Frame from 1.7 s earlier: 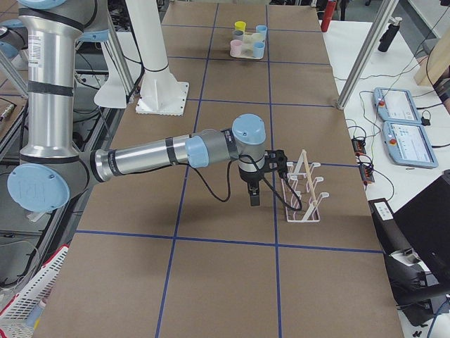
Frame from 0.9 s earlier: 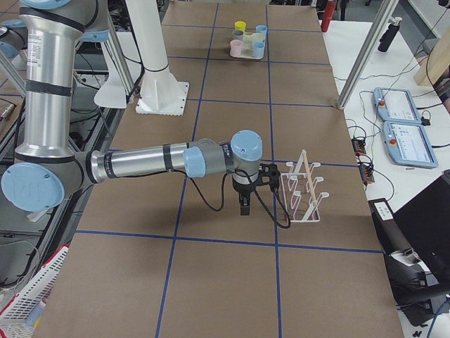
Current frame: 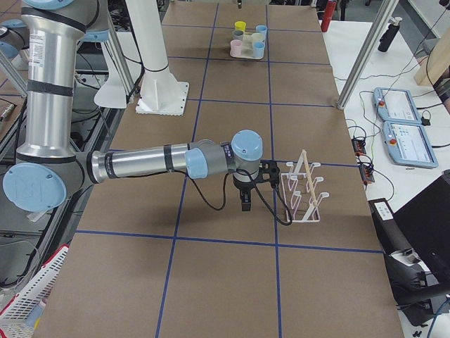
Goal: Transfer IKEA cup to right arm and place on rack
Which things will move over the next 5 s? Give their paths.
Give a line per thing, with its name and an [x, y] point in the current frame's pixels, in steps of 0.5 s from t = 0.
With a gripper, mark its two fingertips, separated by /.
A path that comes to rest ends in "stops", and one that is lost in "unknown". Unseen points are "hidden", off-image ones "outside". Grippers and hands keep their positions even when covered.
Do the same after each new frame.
yellow cup: [240, 27] [240, 27] [240, 27] [240, 27] [241, 26] [242, 26] [244, 20] [247, 14] [252, 20] [257, 25] [255, 36]
robot's left gripper: [239, 4]/[238, 8] [239, 10]/[239, 14] [240, 15]/[240, 19] [239, 19]/[238, 23] [239, 23]/[239, 26] [240, 25]/[240, 25] [242, 16]/[242, 16] [245, 8]/[245, 8] [252, 8]/[252, 8] [254, 22]/[254, 22] [250, 35]/[250, 35]
robot's right gripper: [243, 185]/[245, 207] [243, 180]/[246, 202] [241, 178]/[245, 200] [240, 178]/[244, 199] [240, 178]/[243, 199] [240, 180]/[243, 202] [241, 180]/[247, 201] [242, 173]/[249, 193] [249, 139]/[256, 157] [256, 99]/[259, 116] [258, 76]/[258, 94]

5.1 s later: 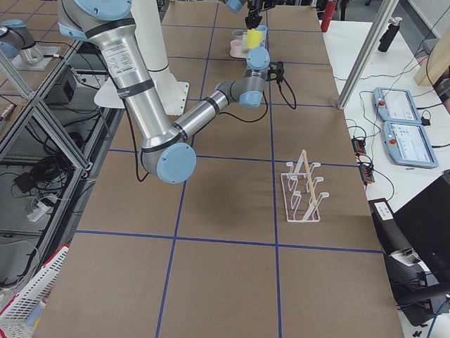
yellow cup: [255, 39] [257, 36] [259, 33] [257, 23] [256, 13] [252, 12] [248, 11] [245, 10] stops
robot's left gripper: [250, 37]/[251, 37] [252, 37]/[253, 37] [252, 32]/[252, 32] [251, 22]/[251, 22] [247, 10]/[248, 10] [244, 7]/[244, 7] [238, 11]/[239, 11] [237, 12]/[238, 12] stops
robot's right gripper: [258, 72]/[257, 90] [257, 54]/[253, 73] [252, 37]/[248, 57] [248, 20]/[246, 40] [245, 13]/[243, 33] [245, 8]/[242, 28] [245, 6]/[243, 26] [245, 6]/[242, 25] [242, 6]/[240, 24] stops

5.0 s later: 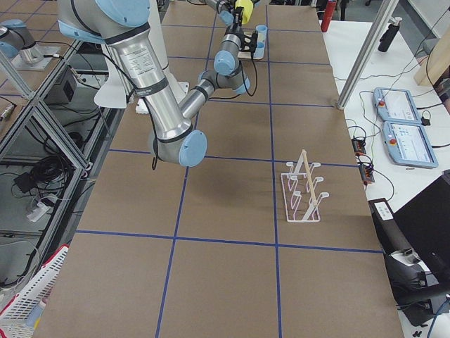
yellow cup: [244, 11] [248, 30] [253, 48] [264, 76] [278, 109] [288, 139] [282, 154] [281, 158] [284, 159] [288, 159] [290, 160]
robot's left gripper: [235, 14]/[238, 12] [229, 15]/[244, 8] [231, 21]/[246, 11] [241, 26]/[253, 17] [247, 28]/[258, 21] [254, 28]/[266, 20] stops
robot's right gripper: [242, 8]/[240, 21] [241, 11]/[240, 25] [247, 36]/[246, 50] [263, 68]/[263, 83] [280, 96]/[280, 112] [284, 128]/[283, 144] [279, 145]/[279, 160] [278, 147]/[281, 161] [282, 145]/[285, 158] [289, 145]/[292, 157] [289, 148]/[292, 160]

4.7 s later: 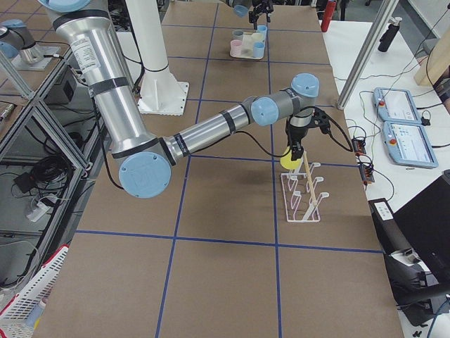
yellow cup: [290, 159] [289, 160] [289, 161] [289, 163] [289, 167] stops
robot's left gripper: [256, 29]/[268, 22] [256, 29]/[267, 22] [255, 28]/[267, 21] [256, 26]/[267, 19] [252, 26]/[262, 22] [248, 23]/[254, 20] [253, 15]/[256, 13] [256, 14]/[257, 15] [245, 20]/[246, 23] [236, 23]/[237, 28] [236, 25]/[237, 29]
robot's right gripper: [290, 146]/[293, 159] [288, 149]/[292, 161] [286, 150]/[290, 162] [287, 146]/[292, 163] [287, 140]/[292, 157] [285, 129]/[288, 147] [283, 126]/[286, 143] [281, 125]/[285, 142] stops

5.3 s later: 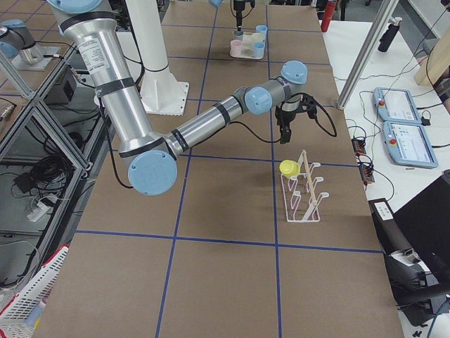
grey cup: [238, 37] [238, 37] [238, 37] [239, 31] [241, 23] [248, 23] [252, 29] [248, 36] [248, 31] [248, 26] [245, 20]
robot's left gripper: [237, 26]/[238, 30] [237, 29]/[237, 33] [237, 33]/[237, 33] [237, 30]/[237, 30] [238, 18]/[238, 18] [248, 13]/[248, 13] [249, 26]/[249, 26] [246, 35]/[246, 34] [246, 33]/[246, 33] [244, 30]/[244, 30] [241, 23]/[242, 23]
robot's right gripper: [279, 125]/[282, 143] [278, 126]/[282, 143] [278, 126]/[281, 143] [277, 126]/[281, 143] [276, 123]/[280, 140] [273, 108]/[274, 125] [270, 89]/[268, 108] [263, 71]/[261, 91] [258, 52]/[255, 73] [250, 36]/[247, 56] [243, 27]/[241, 46]

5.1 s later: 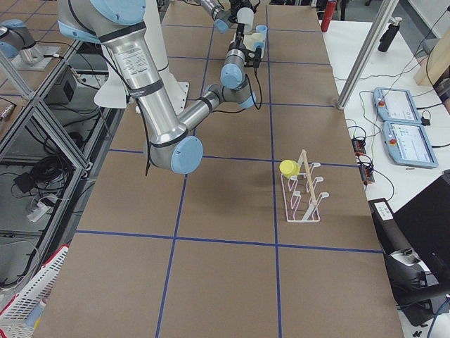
grey cup: [245, 19] [243, 21] [241, 22] [239, 24] [239, 25] [239, 26] [242, 35] [255, 64] [266, 89] [277, 113] [284, 129]
robot's left gripper: [240, 23]/[240, 22] [236, 25]/[236, 24] [235, 27]/[235, 26] [233, 28]/[233, 28] [232, 29]/[233, 28] [230, 30]/[234, 27] [234, 26]/[248, 13] [244, 26]/[255, 14] [259, 21]/[267, 12] [271, 12]/[275, 8] [272, 6]/[275, 7]
robot's right gripper: [242, 26]/[240, 44] [241, 22]/[239, 41] [239, 20]/[237, 39] [241, 19]/[238, 37] [240, 19]/[238, 36] [239, 21]/[238, 35] [241, 26]/[239, 39] [254, 55]/[253, 70] [266, 83]/[268, 98] [276, 103]/[279, 119] [282, 127]/[286, 142]

